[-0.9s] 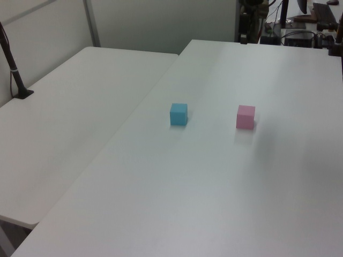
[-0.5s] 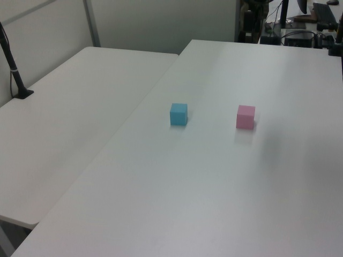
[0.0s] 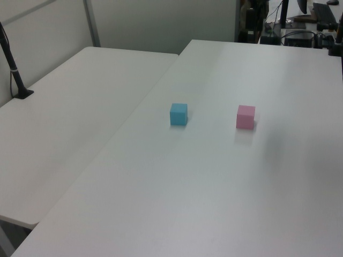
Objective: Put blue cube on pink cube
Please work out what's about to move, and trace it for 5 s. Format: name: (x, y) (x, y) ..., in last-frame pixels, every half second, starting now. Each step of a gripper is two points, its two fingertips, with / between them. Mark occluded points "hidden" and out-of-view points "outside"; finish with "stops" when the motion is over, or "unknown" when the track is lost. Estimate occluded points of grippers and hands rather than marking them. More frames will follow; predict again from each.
blue cube: (178, 115) (178, 115) (178, 115) (178, 115) (178, 115) (177, 114) (182, 101) (219, 89) (245, 88) (245, 101) (244, 104)
gripper: (259, 32)/(252, 41) (255, 39)/(249, 48) (211, 64)/(203, 73) (189, 97)/(181, 108) (188, 101)/(179, 113) (183, 109)/(175, 121) (178, 89)/(172, 97) (217, 64)/(211, 71) (248, 87)/(245, 95) (245, 101)/(241, 109) (245, 102)/(241, 110)

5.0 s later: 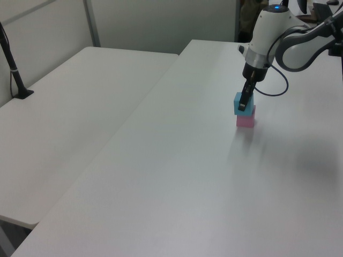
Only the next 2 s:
gripper: (245, 102)/(241, 110) (248, 96)/(244, 104) (247, 96)/(243, 104) (247, 97)/(243, 106) (249, 89)/(243, 100)

